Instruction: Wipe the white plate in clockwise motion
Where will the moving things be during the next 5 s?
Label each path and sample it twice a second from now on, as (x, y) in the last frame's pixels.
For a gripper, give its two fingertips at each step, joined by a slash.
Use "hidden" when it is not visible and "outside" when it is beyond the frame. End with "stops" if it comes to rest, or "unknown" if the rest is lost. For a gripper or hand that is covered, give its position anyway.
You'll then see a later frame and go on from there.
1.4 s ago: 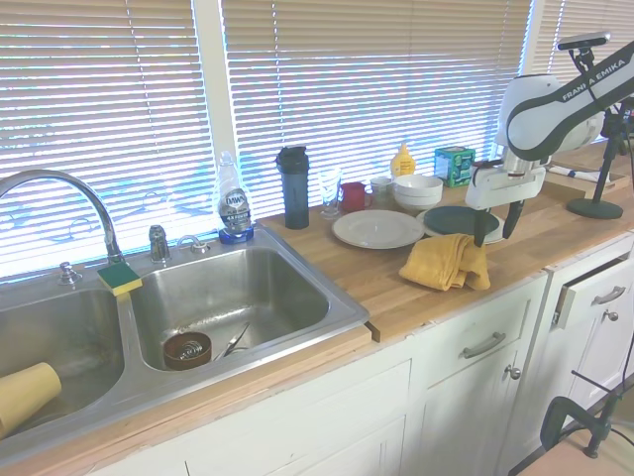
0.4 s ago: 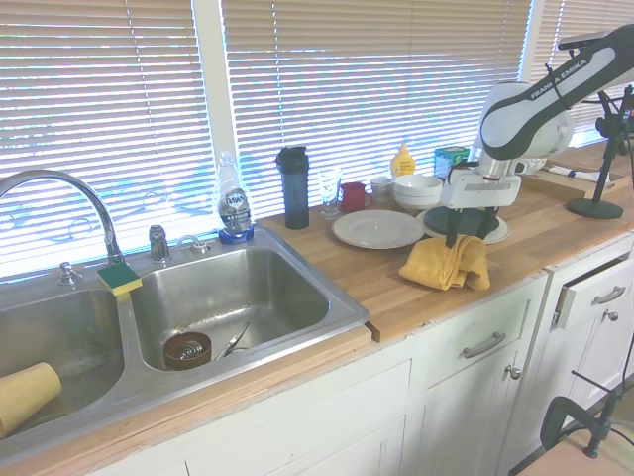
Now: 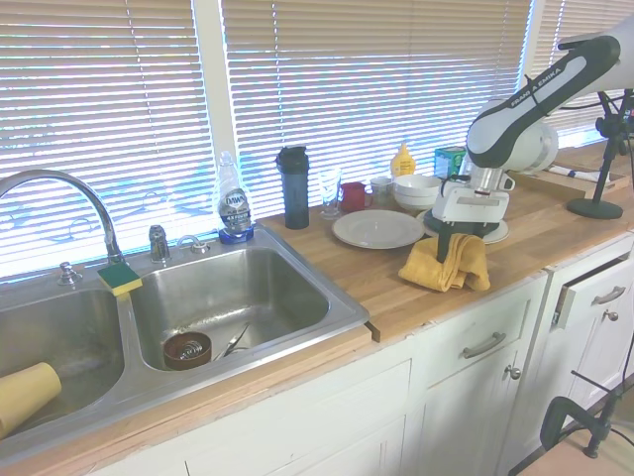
yellow cloth: (446, 263) (446, 262) (447, 262) (445, 260) (431, 239) (401, 216) (378, 213) (368, 213) (365, 213) (371, 211) (391, 215)
gripper: (468, 257)/(444, 258) (467, 257)/(444, 259) (462, 258)/(446, 259) (454, 253)/(450, 254) (441, 231)/(438, 232) (410, 201)/(408, 202) (386, 204)/(383, 204) (377, 208)/(375, 208) (374, 206)/(372, 206) (382, 203)/(379, 203) (401, 208)/(399, 209)

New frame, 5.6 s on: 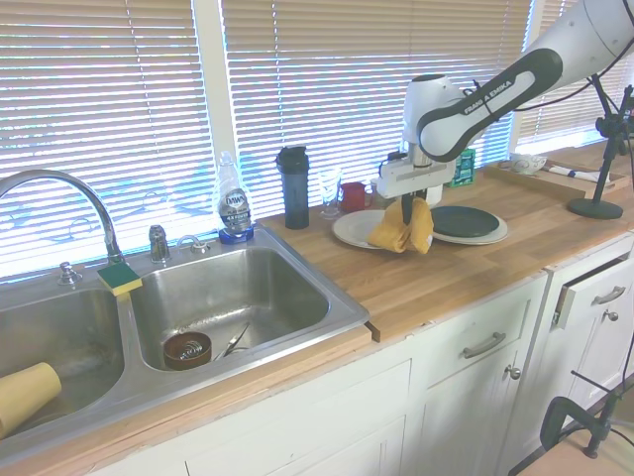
yellow cloth: (403, 227) (385, 233) (370, 229) (364, 223) (370, 218) (382, 220) (393, 227) (390, 229) (375, 229) (369, 226) (376, 220)
gripper: (413, 219)/(410, 220) (399, 230)/(396, 231) (379, 216)/(377, 217) (376, 218)/(373, 218) (378, 213)/(376, 214) (394, 212)/(391, 212) (408, 219)/(406, 220) (398, 230)/(395, 230) (381, 230)/(379, 231) (375, 221)/(372, 222) (384, 215)/(382, 216)

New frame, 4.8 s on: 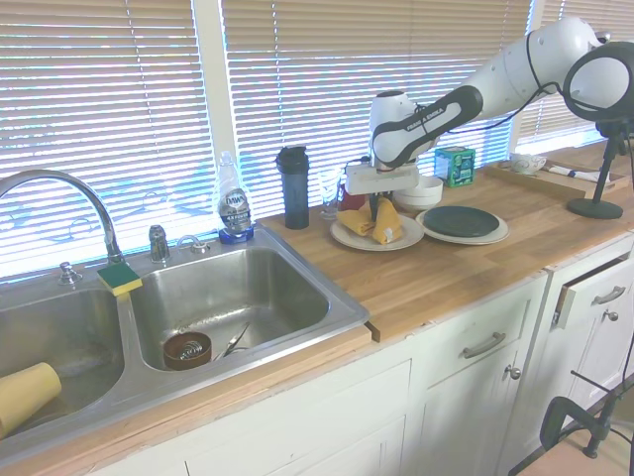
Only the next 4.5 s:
yellow cloth: (372, 221) (381, 219) (398, 221) (400, 231) (391, 238) (378, 248) (369, 259) (376, 269) (384, 279) (388, 285)
gripper: (381, 217)/(378, 217) (390, 214)/(387, 214) (407, 215)/(405, 215) (412, 224)/(410, 225) (401, 233)/(398, 234) (380, 234)/(377, 235) (386, 254)/(383, 255) (401, 278)/(398, 279) (401, 277)/(398, 278) (408, 259)/(396, 265)

